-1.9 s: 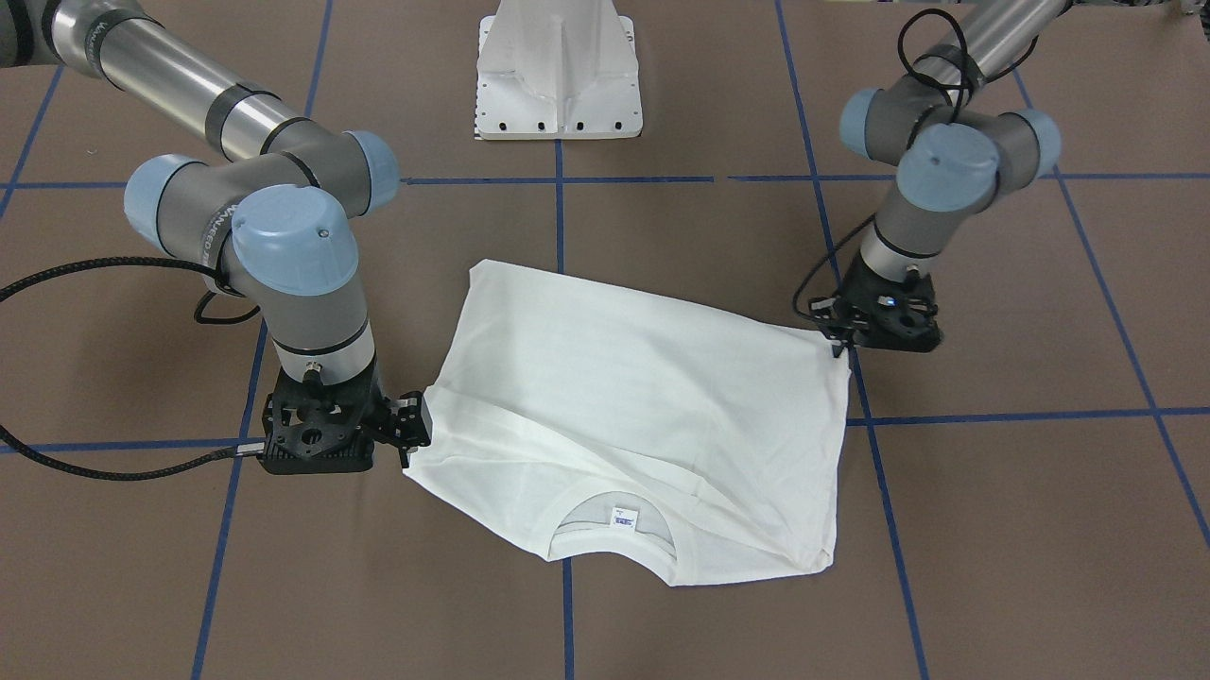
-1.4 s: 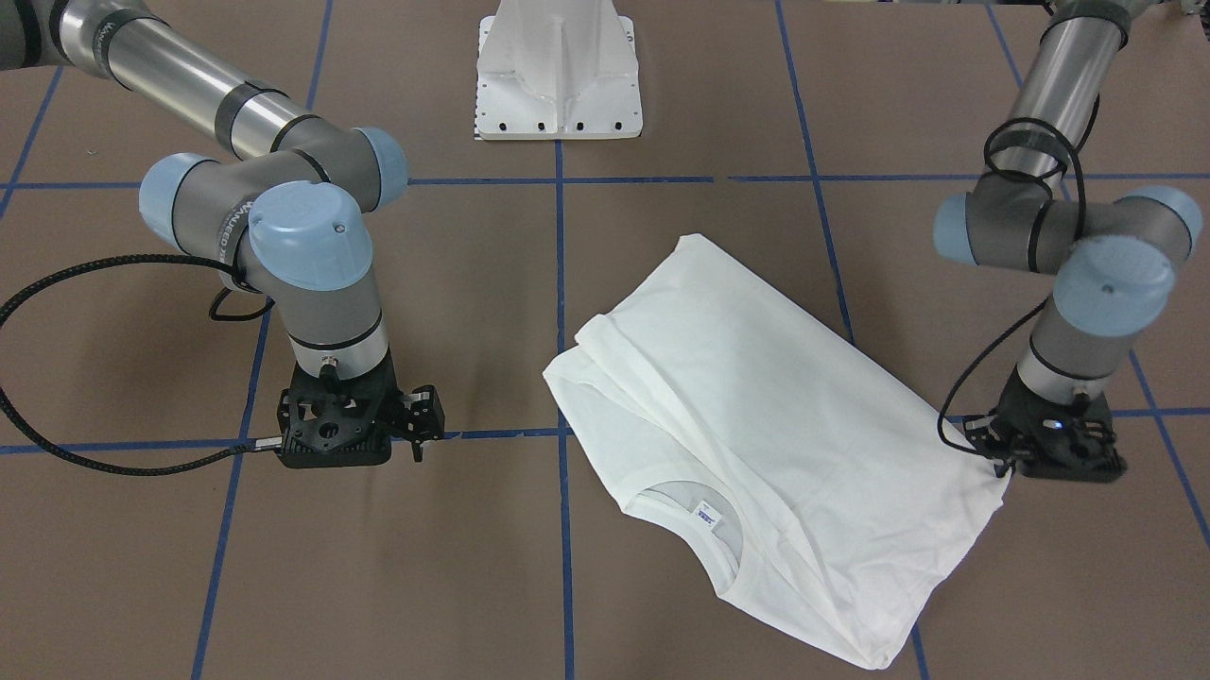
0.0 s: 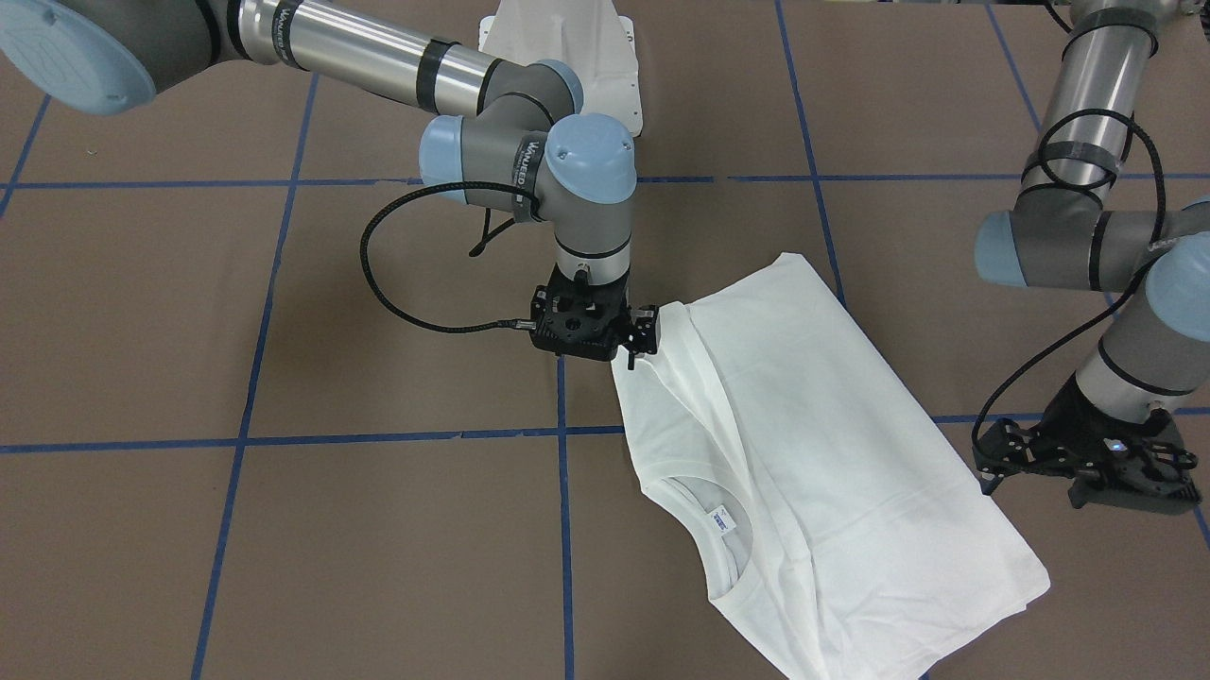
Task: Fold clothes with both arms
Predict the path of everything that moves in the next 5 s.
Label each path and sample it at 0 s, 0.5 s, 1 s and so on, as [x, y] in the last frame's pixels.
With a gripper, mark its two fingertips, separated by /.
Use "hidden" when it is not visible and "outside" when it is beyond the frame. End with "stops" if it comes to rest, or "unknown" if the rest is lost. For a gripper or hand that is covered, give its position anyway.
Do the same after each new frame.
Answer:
white T-shirt: [817, 470] [817, 470] [817, 470] [817, 470] [812, 472] [805, 473] [759, 456] [686, 425] [613, 393] [601, 377] [598, 363]
robot's left gripper: [1069, 503]/[986, 490] [1066, 496]/[983, 485] [1064, 492]/[982, 482] [1064, 492]/[982, 482] [1064, 492]/[982, 482] [1064, 491]/[982, 482] [1064, 490]/[983, 480] [1062, 479]/[981, 468] stops
robot's right gripper: [627, 365]/[560, 353] [643, 364]/[586, 351] [644, 360]/[597, 349] [645, 358]/[608, 349] [637, 355]/[618, 350] [625, 363]/[622, 363] [555, 381]/[552, 380] [472, 312]/[469, 311] [475, 222]/[472, 222] [491, 197]/[487, 197] [504, 209]/[466, 206]

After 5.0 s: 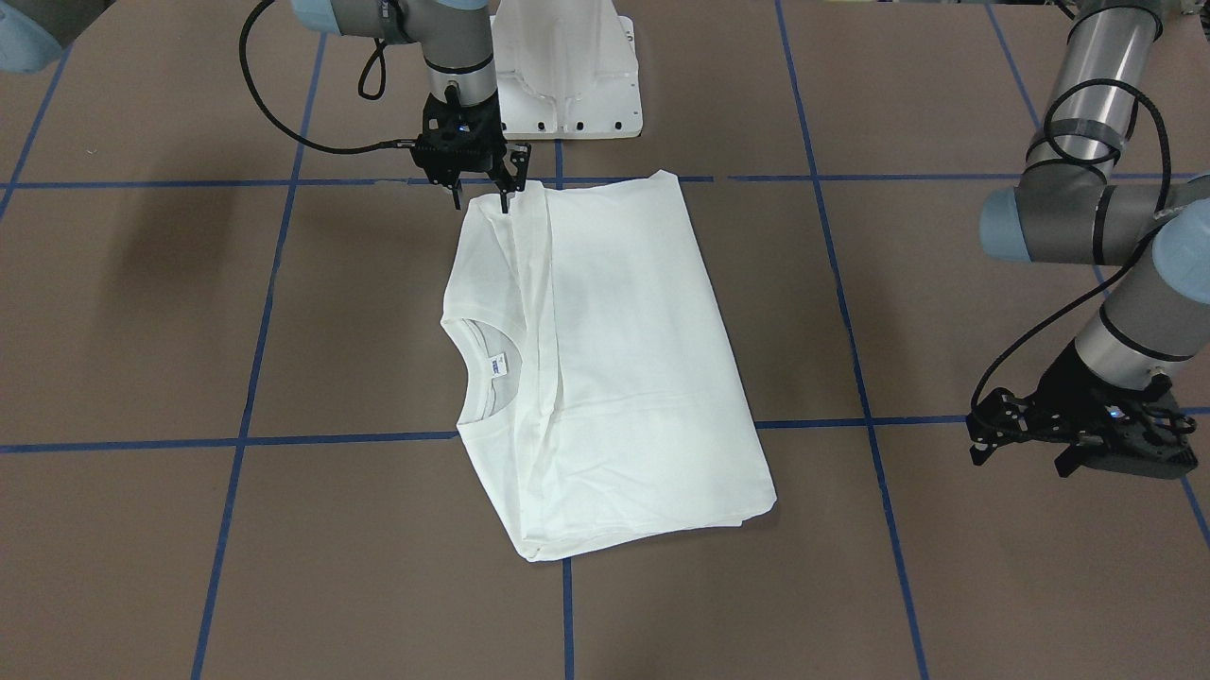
robot's left gripper: [1056, 472]/[977, 460] [1046, 462]/[968, 449] [1043, 457]/[965, 443] stops
robot's right gripper: [504, 211]/[465, 208] [541, 278]/[475, 271] [588, 327]/[522, 319] [573, 376]/[506, 366] [559, 387]/[493, 380] [540, 389]/[475, 382] [482, 386]/[420, 385] [486, 370]/[420, 372] [556, 315]/[491, 307] [564, 284]/[504, 273] [534, 271]/[476, 257]

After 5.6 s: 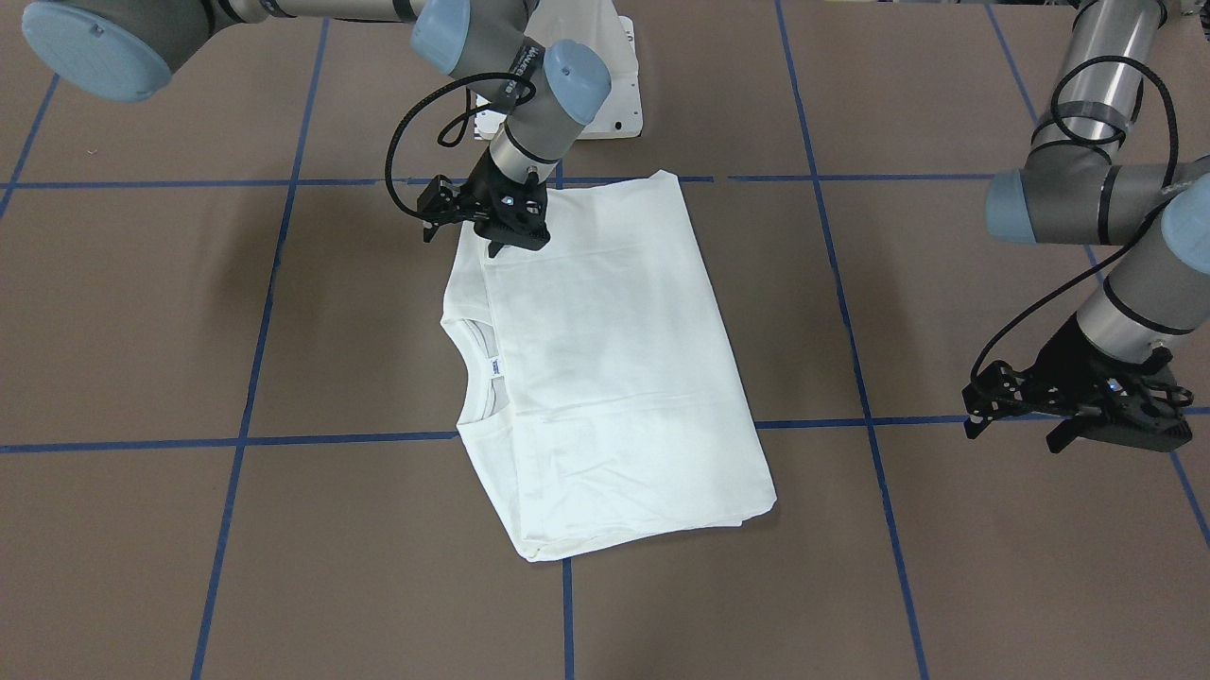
robot's left gripper: [1046, 447]/[970, 433] [1044, 446]/[967, 431] [1021, 371]/[949, 353] [886, 241]/[827, 227] [752, 196]/[701, 194] [694, 189]/[646, 192] [684, 188]/[642, 191] [675, 190]/[646, 192] [662, 191]/[655, 191] stops
robot's right gripper: [479, 252]/[420, 238] [457, 241]/[394, 233] [471, 228]/[404, 230] [459, 232]/[395, 239] [459, 232]/[396, 239] [461, 233]/[398, 240] [461, 233]/[398, 240] [461, 234]/[398, 240] [461, 236]/[399, 240] [478, 224]/[424, 217] [493, 211]/[449, 195]

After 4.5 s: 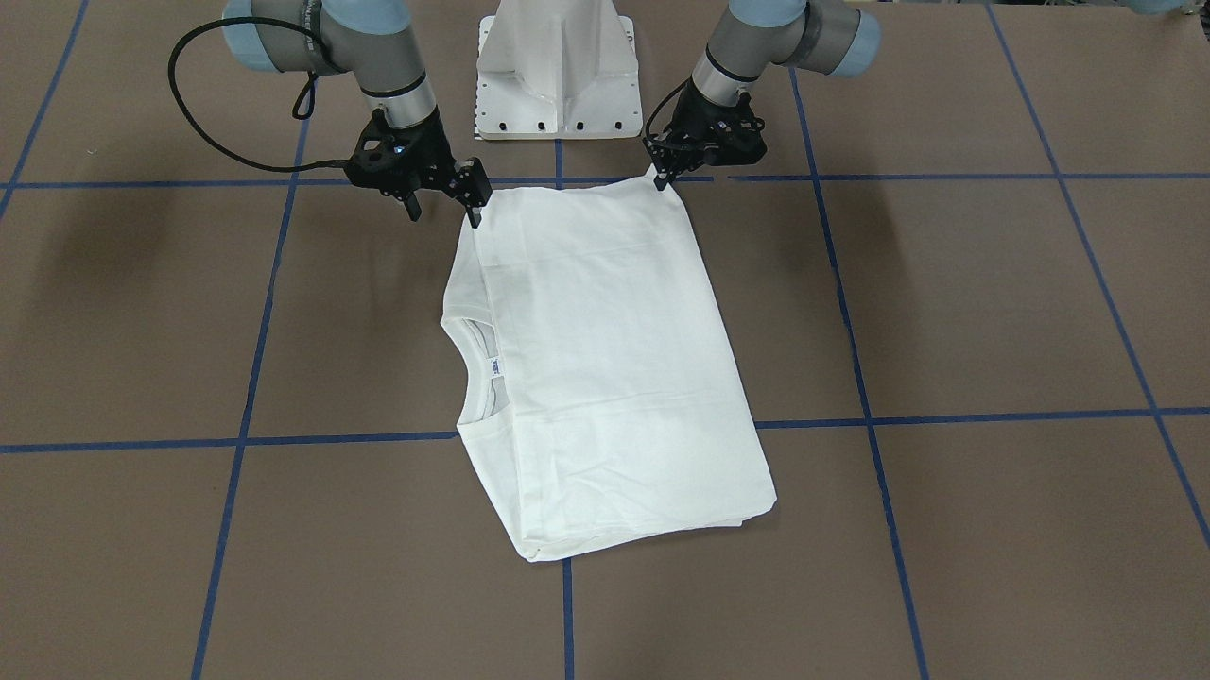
white T-shirt: [597, 363] [597, 363] [597, 363] [597, 363] [596, 356] [590, 322] [583, 289] [580, 266] [584, 280] [589, 293] [593, 311]
robot's left gripper: [657, 189]/[657, 189] [657, 188]/[656, 188] [656, 188]/[655, 188] [656, 187]/[655, 187] [655, 186]/[654, 186] [654, 185]/[653, 185] [646, 153]/[645, 153] [646, 61]/[646, 61] [662, 97]/[661, 97] [701, 185]/[700, 185] [721, 276]/[720, 276]
robot's right gripper: [477, 225]/[422, 219] [492, 211]/[448, 196] [503, 217]/[462, 201] [504, 224]/[464, 208] [494, 224]/[469, 214] [483, 221]/[481, 220] [478, 201]/[475, 200] [461, 98]/[457, 97] [480, 121]/[476, 120] [507, 220]/[503, 218] [533, 316]/[528, 315]

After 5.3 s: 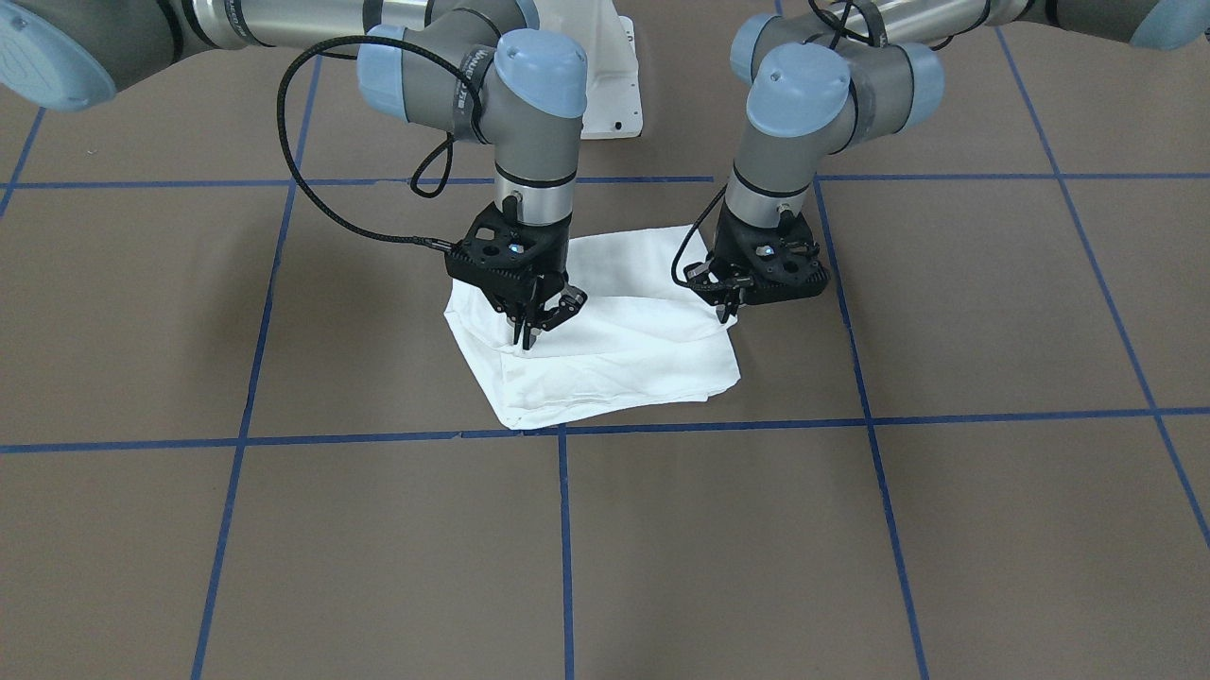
robot's left gripper: [723, 317]/[722, 317] [728, 343]/[726, 344] [766, 343]/[719, 347] [808, 344]/[737, 344] [810, 344]/[739, 344] [810, 342]/[739, 342] [803, 338]/[732, 338] [755, 329]/[690, 332] [719, 339]/[670, 344] [714, 348]/[676, 353] [696, 342]/[658, 345]
robot's right gripper: [527, 345]/[523, 343] [537, 378]/[533, 377] [567, 385]/[524, 372] [603, 350]/[537, 334] [598, 348]/[533, 339] [561, 404]/[494, 396] [516, 475]/[443, 466] [516, 474]/[438, 469] [517, 469]/[438, 465] stops

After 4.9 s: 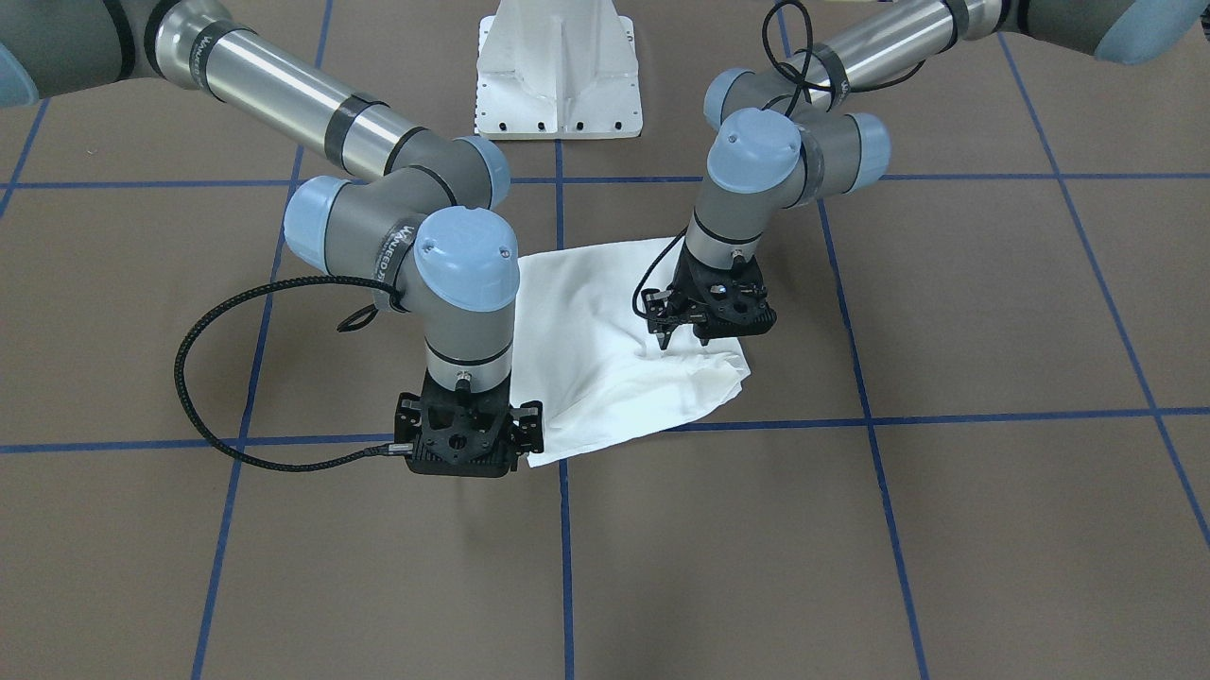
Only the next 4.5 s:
robot's left gripper: [699, 343]/[662, 346] [693, 355]/[655, 359] [740, 400]/[702, 407] [778, 428]/[737, 434] [816, 426]/[773, 428] [821, 425]/[777, 426] [821, 419]/[778, 420] stops
robot's right gripper: [510, 465]/[433, 461] [510, 465]/[432, 461] [510, 465]/[432, 461] [523, 454]/[447, 450] [570, 427]/[504, 414] [582, 428]/[536, 412] [573, 428]/[544, 416] [558, 423]/[557, 423] [543, 432]/[542, 431] [526, 437]/[526, 436]

